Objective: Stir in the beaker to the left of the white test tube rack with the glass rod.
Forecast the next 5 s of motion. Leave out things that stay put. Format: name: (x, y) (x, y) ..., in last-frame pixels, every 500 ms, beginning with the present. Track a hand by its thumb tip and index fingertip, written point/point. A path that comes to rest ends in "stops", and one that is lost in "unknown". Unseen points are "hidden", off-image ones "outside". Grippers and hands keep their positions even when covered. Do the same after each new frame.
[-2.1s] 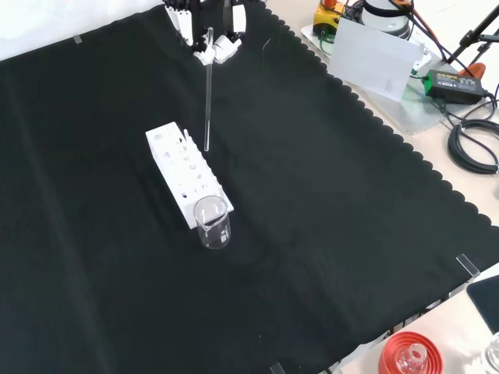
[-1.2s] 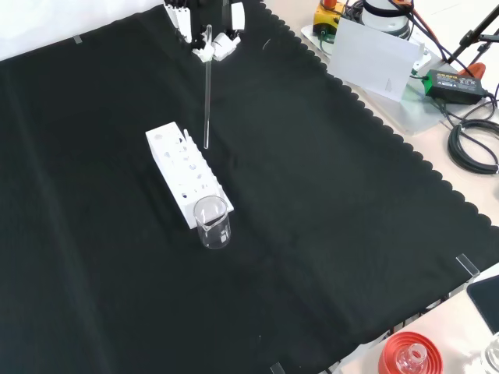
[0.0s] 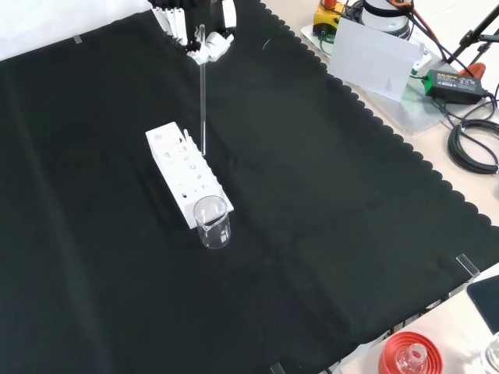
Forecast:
glass stirring rod: (203, 90) (209, 106) (216, 126) (216, 143) (209, 149) (202, 155) (200, 163) (202, 172) (205, 179) (207, 186) (193, 178)
white and black robot hand: (209, 55)/(199, 58) (215, 70)/(205, 74) (221, 90)/(212, 94) (220, 108)/(212, 112) (212, 113)/(205, 118) (204, 119)/(197, 125) (202, 129)/(195, 134) (205, 140)/(198, 144) (206, 149)/(199, 154) (208, 157)/(201, 164) (192, 150)/(184, 156)

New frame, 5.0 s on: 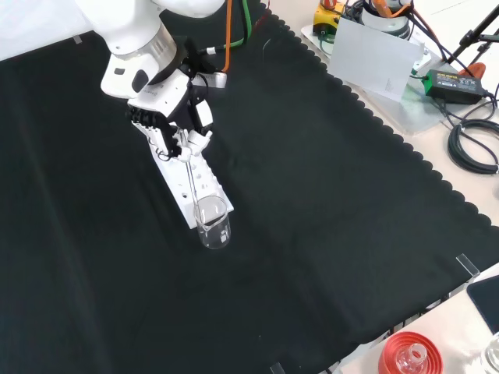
glass stirring rod: (193, 178) (199, 172) (215, 173) (218, 184) (212, 186) (199, 178) (199, 172) (205, 171) (212, 171) (216, 172) (218, 171)
white and black robot hand: (192, 150)/(184, 156) (200, 141)/(193, 146) (219, 142)/(212, 148) (223, 154)/(217, 160) (216, 156)/(210, 163) (201, 148)/(194, 153) (199, 140)/(192, 145) (207, 138)/(200, 143) (216, 139)/(209, 145) (221, 141)/(215, 146) (223, 140)/(216, 146)

